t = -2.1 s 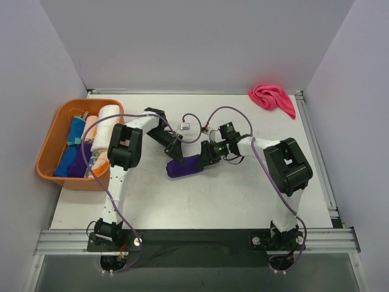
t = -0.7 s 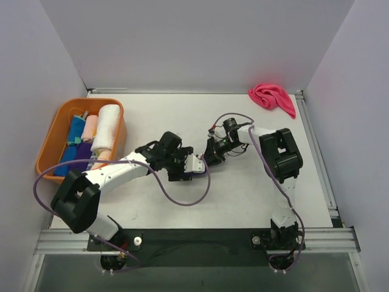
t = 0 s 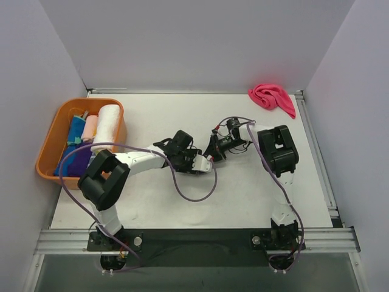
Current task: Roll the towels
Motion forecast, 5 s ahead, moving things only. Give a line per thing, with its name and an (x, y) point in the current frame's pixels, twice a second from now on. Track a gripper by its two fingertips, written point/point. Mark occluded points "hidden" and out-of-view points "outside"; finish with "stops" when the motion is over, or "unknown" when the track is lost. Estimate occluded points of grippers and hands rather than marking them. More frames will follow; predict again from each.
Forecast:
rolled purple towel: (193, 164) (185, 158) (166, 130) (110, 109) (84, 113) (88, 119) (90, 121) (90, 121) (90, 121) (90, 121) hidden
robot's left gripper: (192, 159)/(190, 169) (187, 155)/(188, 161) (167, 131)/(172, 134) (91, 93)/(98, 94) (83, 115)/(90, 115) (89, 121)/(95, 120) (91, 124)/(98, 123) (87, 123)/(100, 122) (83, 120)/(100, 119) (73, 99)/(93, 101) (112, 84)/(131, 94)
robot's right gripper: (201, 160)/(202, 162) (209, 144)/(217, 156) (224, 146)/(237, 152) (231, 148)/(245, 154) (231, 149)/(245, 154) (231, 149)/(245, 155) (231, 149)/(245, 155) (231, 148)/(245, 154) (231, 148)/(244, 155) (237, 141)/(250, 145) (265, 108)/(284, 102)

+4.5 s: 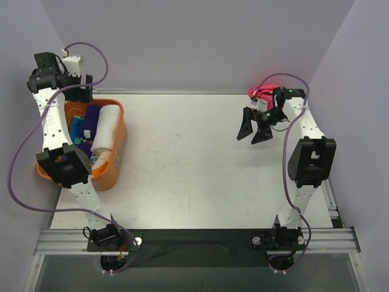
bright pink towel: (272, 99) (272, 99) (272, 99) (273, 99) (266, 104) (219, 142) (212, 149) (217, 146) (217, 146) (228, 150) (229, 155)
robot's left gripper: (73, 97)/(93, 100) (114, 86)/(133, 96) (128, 107)/(146, 115) (129, 113)/(147, 119) (131, 112)/(149, 119) (140, 121)/(156, 129) (171, 153)/(180, 163) (183, 159)/(192, 169) (185, 162)/(188, 165) (164, 155)/(167, 157) (209, 157)/(214, 166)
robot's right gripper: (238, 138)/(252, 143) (266, 108)/(285, 102) (270, 112)/(286, 100) (274, 104)/(277, 101) (265, 114)/(267, 112) (225, 162)/(232, 156) (245, 136)/(254, 134) (242, 128)/(252, 125) (249, 131)/(250, 130) (271, 150)/(273, 150) (266, 160)/(268, 160)

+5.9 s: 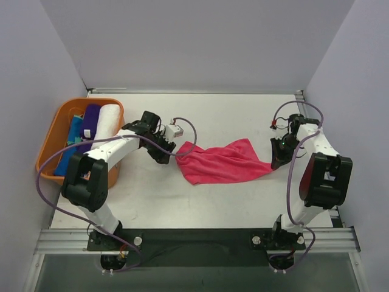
bright pink towel: (224, 164) (227, 163) (226, 169) (224, 185) (233, 183) (232, 183) (232, 183) (229, 175) (228, 169) stops
robot's left gripper: (164, 157)/(169, 163) (190, 178)/(193, 188) (184, 169)/(184, 169) (190, 155)/(190, 155) (173, 148)/(176, 153) (191, 175)/(192, 181) (190, 182)/(191, 186) (182, 170)/(182, 170) (174, 152)/(174, 152) (175, 159)/(176, 160) (176, 158)/(177, 160)
robot's right gripper: (272, 168)/(274, 168) (270, 155)/(271, 155) (279, 144)/(280, 144) (281, 139)/(282, 140) (273, 147)/(274, 148) (273, 147)/(274, 148) (273, 148)/(275, 148) (275, 149)/(277, 149) (279, 144)/(280, 144) stops

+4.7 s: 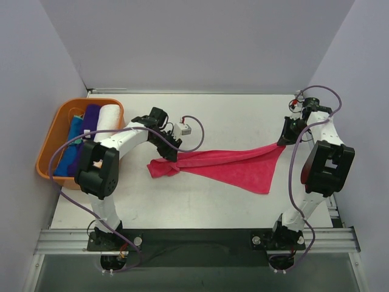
bright pink towel: (228, 167) (228, 167) (227, 167) (231, 150) (227, 165) (224, 164) (220, 159) stops
robot's left gripper: (175, 159)/(177, 161) (176, 156)/(177, 158) (172, 147)/(172, 147) (151, 126)/(151, 126) (145, 135)/(145, 135) (155, 144)/(155, 144) (159, 130)/(159, 130) (149, 122)/(156, 125) (164, 163)/(166, 165) (156, 176)/(157, 177) (155, 176)/(156, 177)
robot's right gripper: (278, 144)/(279, 145) (278, 145)/(279, 145) (280, 144)/(281, 145) (300, 136)/(301, 137) (313, 144)/(314, 145) (284, 146)/(285, 146) (277, 131)/(278, 131) (278, 125)/(285, 127) (279, 162)/(280, 162) (282, 174)/(283, 174) (289, 180)/(290, 180)

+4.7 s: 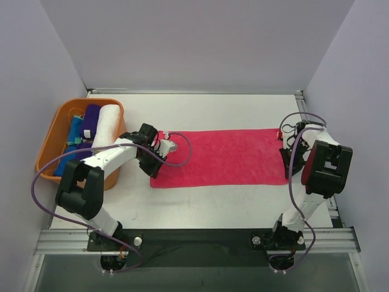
robot's left gripper: (155, 176)/(156, 177) (154, 178)/(155, 179) (151, 183)/(152, 184) (148, 186)/(148, 186) (153, 154)/(160, 162) (154, 130)/(162, 135) (154, 131)/(161, 134) (152, 130)/(160, 134) (154, 132)/(161, 135) (157, 132)/(161, 134) (160, 133)/(160, 133)
robot's right gripper: (286, 178)/(288, 178) (289, 181)/(290, 181) (290, 182)/(291, 182) (292, 181)/(293, 181) (283, 149)/(292, 147) (281, 130)/(286, 129) (275, 129)/(280, 128) (276, 129)/(281, 128) (277, 132)/(279, 132) stops

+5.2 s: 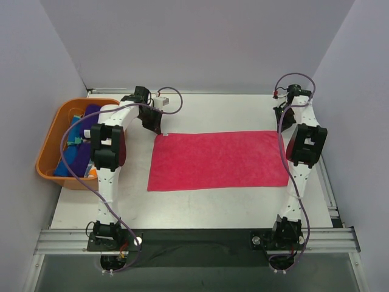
bright pink towel: (219, 161) (219, 160) (219, 163) (218, 168) (218, 172) stops
robot's left gripper: (160, 133)/(160, 133) (156, 130)/(156, 130) (151, 149)/(151, 149) (152, 146)/(152, 146) (148, 156)/(148, 156) (149, 166)/(149, 166) (148, 163)/(148, 163) (151, 180)/(151, 180) (151, 177)/(151, 177) stops
robot's right gripper: (278, 132)/(279, 132) (283, 129)/(285, 129) (286, 148)/(287, 148) (285, 151)/(287, 151) (290, 154)/(292, 153) (287, 164)/(288, 164) (290, 160)/(291, 159) (287, 160)/(289, 160) (288, 160)/(289, 160) (287, 168)/(288, 168) (291, 167)/(292, 167)

